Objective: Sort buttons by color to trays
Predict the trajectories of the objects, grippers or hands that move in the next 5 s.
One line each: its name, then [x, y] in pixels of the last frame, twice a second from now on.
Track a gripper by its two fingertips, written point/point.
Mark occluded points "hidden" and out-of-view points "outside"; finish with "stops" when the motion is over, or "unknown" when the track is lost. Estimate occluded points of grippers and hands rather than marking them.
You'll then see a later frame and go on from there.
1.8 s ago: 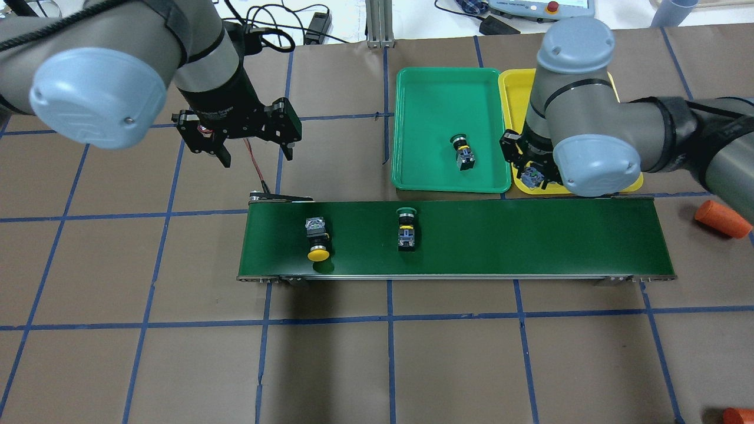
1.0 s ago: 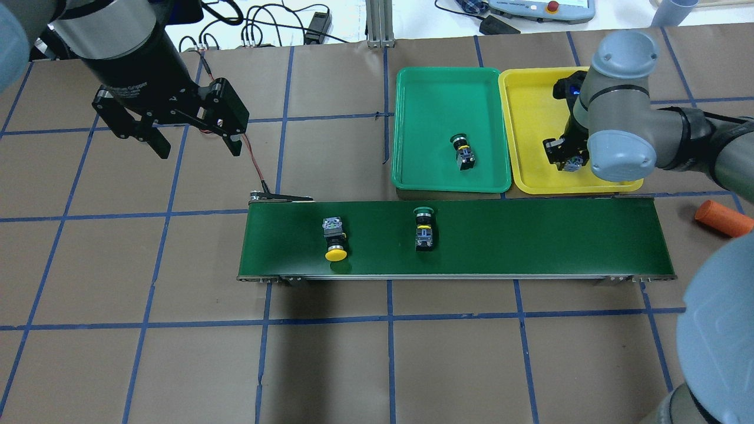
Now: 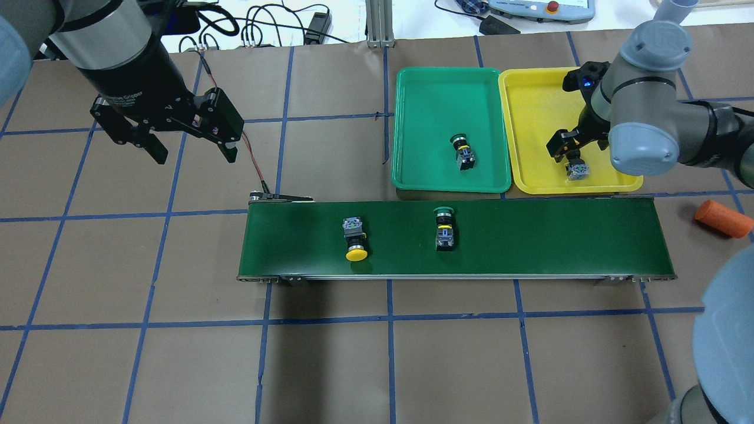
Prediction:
green-capped push button: [444, 228] [455, 228] [463, 228] [476, 228] [489, 228] [499, 227] [504, 209] [500, 148] [489, 138] [481, 151] [481, 151]
yellow-capped push button: [355, 239] [365, 239] [373, 239] [386, 239] [398, 239] [408, 239] [417, 239] [430, 238] [438, 238] [452, 238] [460, 238]
robot's left gripper: [168, 160]/[232, 158] [146, 146]/[206, 142] [141, 139]/[201, 134] [137, 136]/[198, 132] stops
robot's right gripper: [558, 157]/[599, 147] [542, 156]/[586, 147] [501, 192]/[550, 187] [480, 216]/[527, 213] [473, 229]/[519, 229] [482, 241]/[511, 241] [498, 210]/[515, 209] [491, 158]/[507, 157] [480, 147]/[495, 146] [477, 144]/[508, 143] [483, 174]/[530, 173]

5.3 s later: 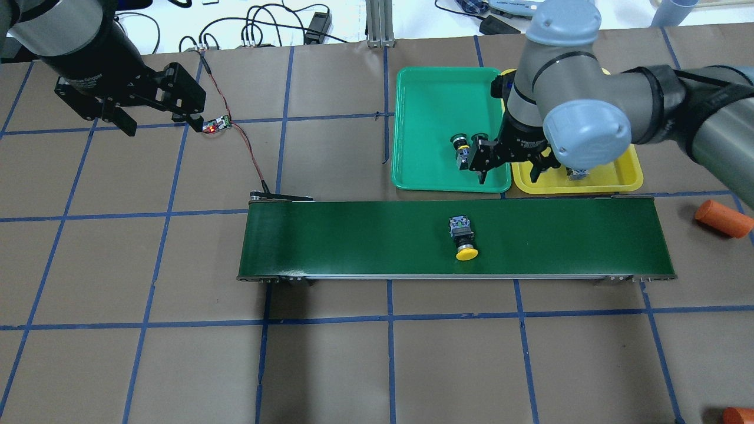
yellow-capped push button: [463, 238] [476, 238] [493, 236] [506, 201] [519, 167] [535, 153] [544, 152] stops
robot's right gripper: [486, 203]/[535, 202] [470, 225]/[517, 224] [469, 230]/[514, 228] [489, 231]/[509, 229] [502, 173]/[523, 171] [527, 137]/[546, 134] [538, 138]/[567, 133] [539, 130]/[587, 125] [521, 158]/[585, 155] [537, 205]/[608, 201] [540, 211]/[609, 208]

